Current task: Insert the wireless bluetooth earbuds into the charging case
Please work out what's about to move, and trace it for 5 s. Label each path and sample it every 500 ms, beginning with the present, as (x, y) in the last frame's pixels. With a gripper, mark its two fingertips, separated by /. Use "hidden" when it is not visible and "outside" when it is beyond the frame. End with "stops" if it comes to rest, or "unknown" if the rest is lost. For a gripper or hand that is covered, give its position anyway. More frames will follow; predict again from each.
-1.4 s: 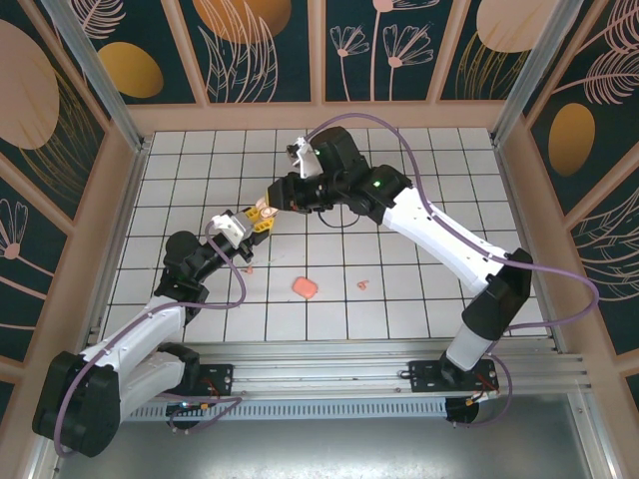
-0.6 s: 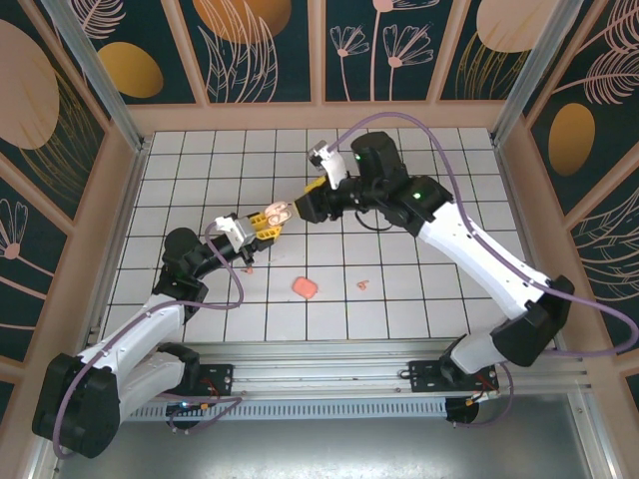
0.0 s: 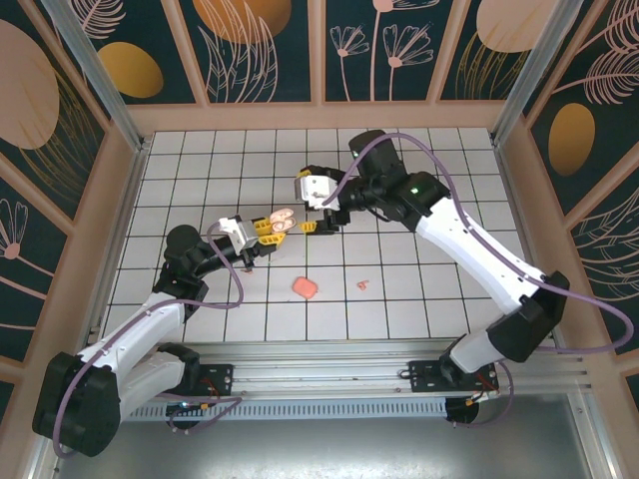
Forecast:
beige charging case: (283, 221) (284, 217) (285, 213) (289, 211) (305, 214) (320, 216) (323, 220) (323, 223) (323, 223) hidden hidden
robot's left gripper: (281, 226)/(283, 232) (281, 226)/(283, 232) (280, 224)/(283, 230) (284, 213)/(287, 217) (317, 221)/(320, 221) (326, 218)/(329, 217) (323, 225)/(329, 223) (313, 228)/(324, 225) (279, 227)/(292, 223) (242, 252)/(254, 245) (242, 252)/(254, 245)
robot's right gripper: (300, 224)/(297, 188) (294, 235)/(285, 204) (297, 241)/(290, 217) (321, 215)/(328, 196) (350, 199)/(365, 198) (354, 203)/(369, 203) (355, 205)/(370, 205) (357, 208)/(373, 209) (321, 230)/(339, 226) (302, 284)/(319, 273) (304, 299)/(319, 282)

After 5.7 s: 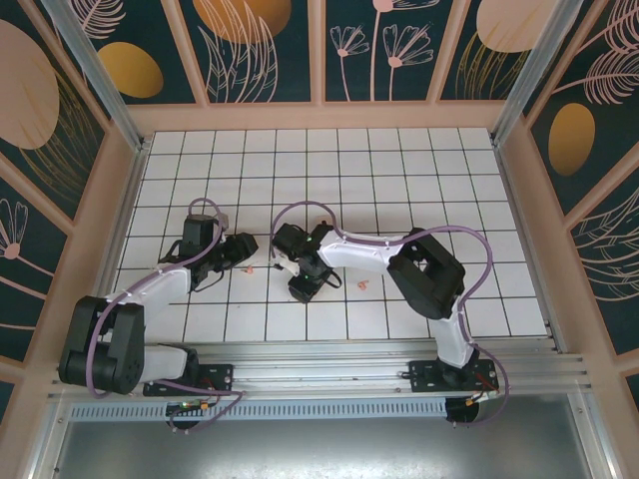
pink charging case: hidden (298, 257) (294, 257) (290, 257) (289, 253) (290, 246) (290, 242) (291, 242) (298, 239) (293, 239) (290, 242)
robot's left gripper: (244, 251)/(255, 244) (257, 233)/(266, 231) (273, 239)/(281, 241) (286, 246)/(290, 247) (288, 241)/(290, 243) (289, 239)/(291, 244) (288, 239)/(289, 245) (286, 237)/(289, 249) (287, 239)/(291, 255) (287, 240)/(291, 257) (288, 242)/(290, 251)
robot's right gripper: (304, 295)/(312, 284) (298, 268)/(307, 256) (290, 255)/(298, 242) (288, 256)/(294, 242) (308, 254)/(319, 227) (307, 248)/(305, 223) (302, 250)/(297, 236) (300, 245)/(299, 239) (310, 242)/(309, 237) (301, 241)/(300, 236) (300, 245)/(298, 240)

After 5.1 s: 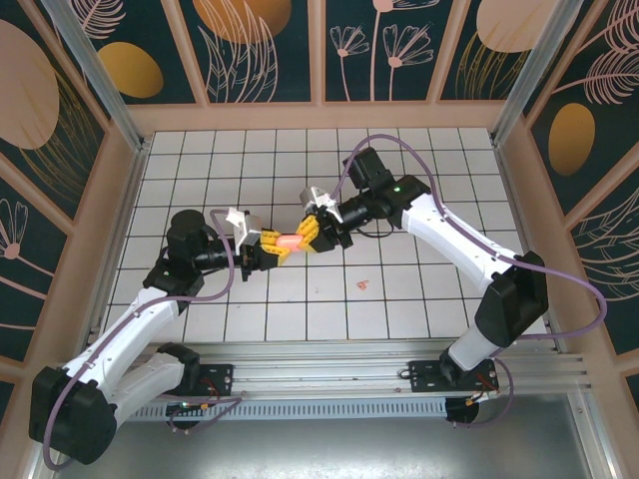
robot's right gripper: (300, 246)/(298, 240) (297, 243)/(294, 229) (300, 230)/(299, 216) (304, 227)/(303, 210) (329, 218)/(333, 202) (348, 254)/(359, 250) (346, 268)/(357, 266) (349, 273)/(361, 272) (352, 280)/(363, 279) (354, 289)/(366, 288) (350, 274)/(364, 272)

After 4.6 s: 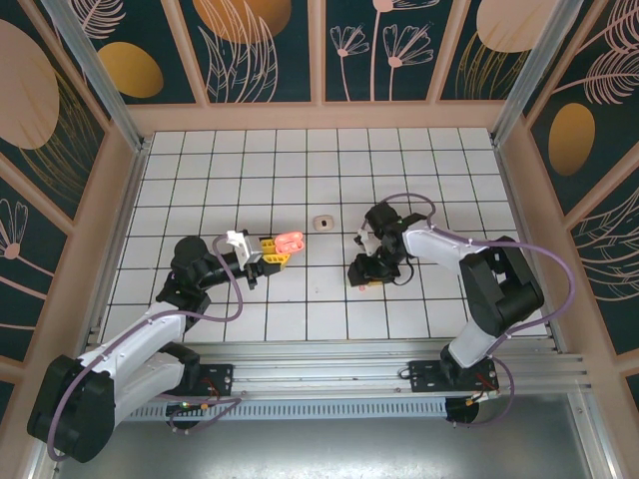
robot's right gripper: (353, 285)/(367, 284) (350, 276)/(364, 274) (355, 286)/(368, 284) (357, 286)/(371, 284) (355, 286)/(369, 283) (354, 289)/(366, 285) (358, 289)/(368, 285) (351, 275)/(358, 272) (331, 235)/(338, 234) (321, 210)/(328, 208) (309, 203)/(314, 200)

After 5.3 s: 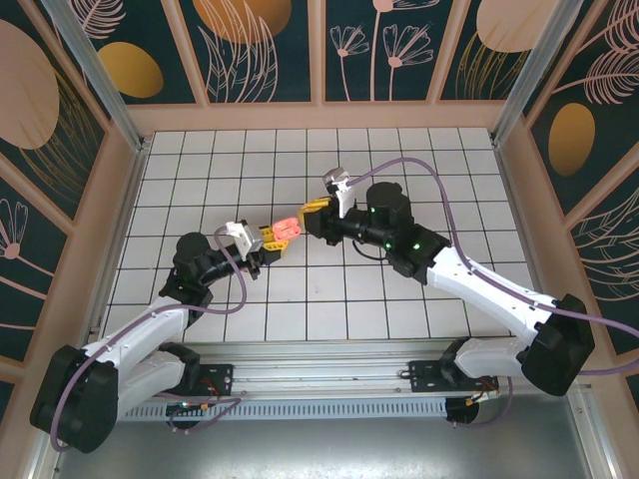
pink charging case: (286, 230) (285, 229) (284, 228) (284, 227) (284, 226) (284, 226) (283, 225) (268, 212) (225, 198) (192, 196) (182, 198)
pink earbud: hidden (294, 219) (293, 219) (292, 219) (290, 220) (289, 221) (289, 222) (273, 210) (230, 196) (197, 193) (187, 194)
robot's left gripper: (284, 234)/(287, 240) (284, 233)/(287, 239) (284, 233)/(287, 238) (284, 232)/(287, 238) (284, 232)/(287, 238) (283, 231)/(286, 237) (282, 229)/(285, 235) (276, 222)/(280, 227) (225, 200)/(230, 201) (192, 203)/(196, 202) (187, 204)/(190, 203)
robot's right gripper: (300, 213)/(305, 208) (293, 219)/(297, 213) (292, 223)/(296, 218) (293, 223)/(297, 218) (293, 226)/(297, 220) (290, 230)/(297, 220) (294, 228)/(306, 213) (306, 222)/(317, 209) (278, 243)/(290, 234) (252, 262)/(264, 253) (242, 258)/(254, 249)

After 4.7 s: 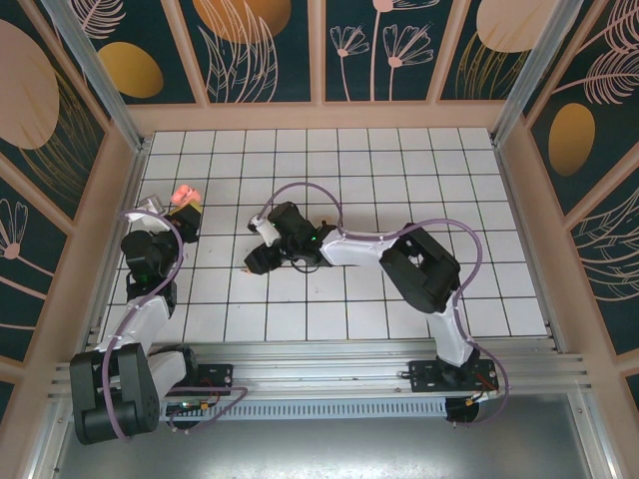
pink earbud: (248, 269) (248, 269) hidden hidden hidden hidden hidden hidden (323, 292) (323, 292) hidden
robot's right gripper: (248, 263)/(260, 253) (240, 257)/(252, 248) (237, 267)/(248, 258) (241, 271)/(249, 263) (245, 272)/(251, 265) (261, 280)/(265, 275) (304, 277)/(308, 271) (322, 294)/(328, 286) (310, 278)/(319, 271) (311, 290)/(319, 285) (311, 294)/(319, 289)

